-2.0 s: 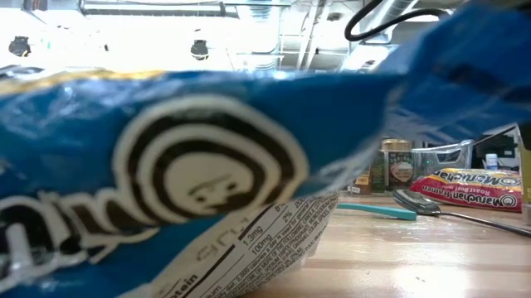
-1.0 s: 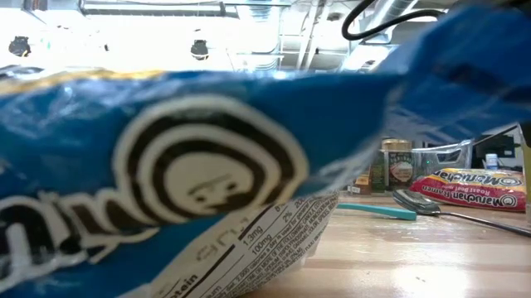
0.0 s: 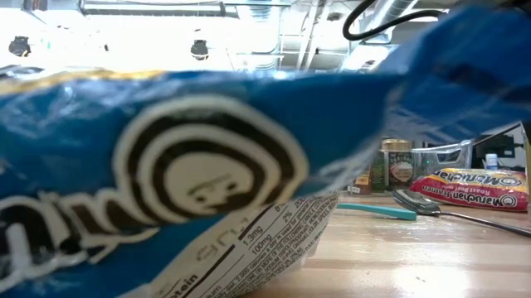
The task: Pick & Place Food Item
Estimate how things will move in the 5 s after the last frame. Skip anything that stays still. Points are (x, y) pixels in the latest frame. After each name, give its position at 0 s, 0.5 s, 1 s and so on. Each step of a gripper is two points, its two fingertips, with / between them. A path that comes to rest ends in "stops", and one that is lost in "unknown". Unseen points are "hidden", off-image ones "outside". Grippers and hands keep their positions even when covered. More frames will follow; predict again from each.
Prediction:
yellow spice jar with black cap: (529, 175) (529, 175) (529, 175) (529, 175) (503, 138) (457, 76) (420, 26) hidden hidden hidden (429, 141)
robot's right gripper: outside outside outside outside outside (461, 19)/(471, 50) (405, 11)/(415, 35) (420, 39)/(436, 47) (415, 70)/(434, 72) (417, 111)/(436, 112) (418, 133)/(437, 134)

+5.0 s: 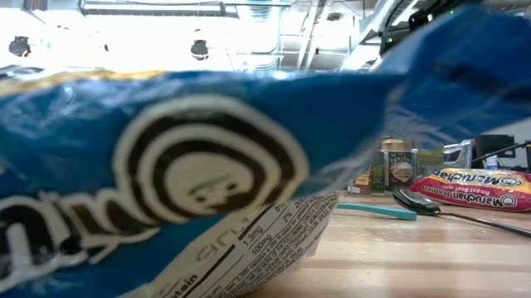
yellow spice jar with black cap: (429, 141) (432, 165) stops
robot's right gripper: (418, 133)/(437, 134) (425, 154)/(444, 154) (419, 153)/(439, 154) (417, 153)/(441, 154) (417, 153)/(441, 154) (416, 134)/(439, 135) (416, 107)/(438, 108) (401, 78)/(420, 85) (411, 57)/(427, 69) (408, 31)/(423, 51) (399, 6)/(412, 34)

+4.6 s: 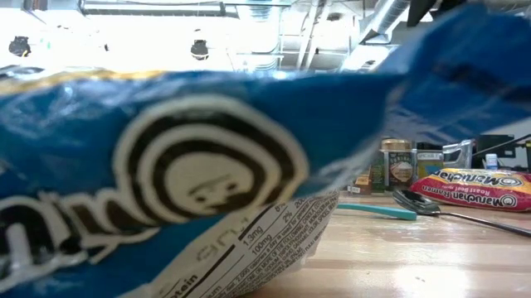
robot's left gripper: outside outside outside (184, 69)/(184, 69) (183, 142)/(183, 142) (167, 157)/(167, 157) (156, 162)/(163, 159) (160, 164)/(171, 159) (157, 185)/(170, 179) (163, 183)/(179, 175) (162, 198)/(178, 188)
robot's right gripper: (406, 24)/(421, 46) (398, 7)/(411, 35) (385, 15)/(400, 38) (382, 16)/(397, 38) (381, 15)/(397, 37) stops

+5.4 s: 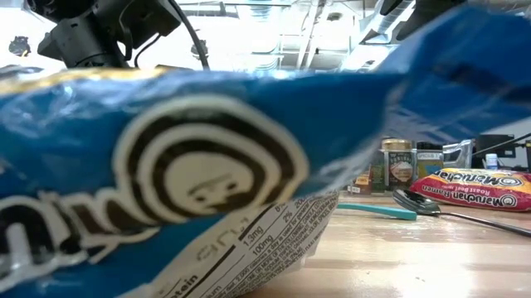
blue ramen packet: (220, 170) (220, 170) (220, 171) (207, 159) stops
robot's left gripper: (165, 198)/(177, 189) (170, 195)/(175, 191) (174, 192)/(174, 192) (188, 182)/(188, 182) (201, 167)/(201, 167) (216, 61)/(216, 61) (182, 55)/(182, 55) (170, 68)/(170, 68) (159, 77)/(159, 77) (140, 103)/(140, 103) (144, 118)/(144, 118)

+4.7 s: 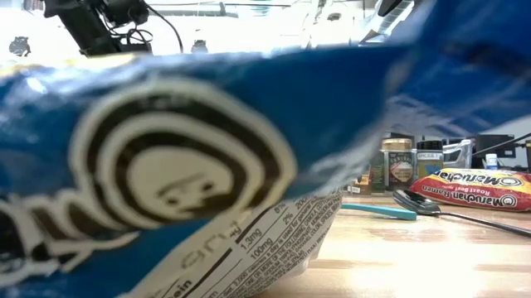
robot's left gripper: (141, 111)/(142, 111) (146, 118)/(146, 118) (147, 119)/(148, 119) (153, 117)/(155, 118) (166, 111)/(169, 110) (206, 50)/(206, 49) outside outside outside outside (185, 17)/(185, 17)
robot's right gripper: (377, 14)/(392, 36) (377, 14)/(392, 36) (377, 14)/(392, 36) (377, 14)/(392, 36) (377, 14)/(392, 36) (377, 14)/(392, 36) (377, 14)/(392, 36) (377, 14)/(393, 36) (382, 2)/(397, 28) outside/(405, 22) (396, 6)/(422, 34)

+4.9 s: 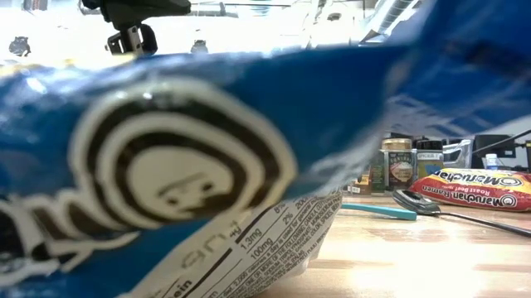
metal spoon: (470, 217) (470, 217) (470, 217) (470, 217) (470, 217) (470, 217) (465, 207) (457, 192) (450, 176) hidden (324, 16)
robot's left gripper: (187, 12)/(187, 12) (160, 38)/(160, 38) (151, 53)/(151, 53) (151, 53)/(151, 53) (152, 53)/(152, 53) (152, 53)/(152, 53) (152, 53)/(152, 53) (152, 53)/(152, 53) (152, 53)/(152, 53) (157, 43)/(157, 43) outside
robot's right gripper: outside/(417, 23) (406, 84)/(447, 99) (432, 170)/(472, 170) (451, 200)/(483, 199) (454, 217)/(483, 217) (458, 218)/(483, 219) (469, 219)/(480, 219) (470, 218)/(473, 218) (445, 179)/(446, 179) (397, 108)/(397, 108) (327, 27)/(327, 27)

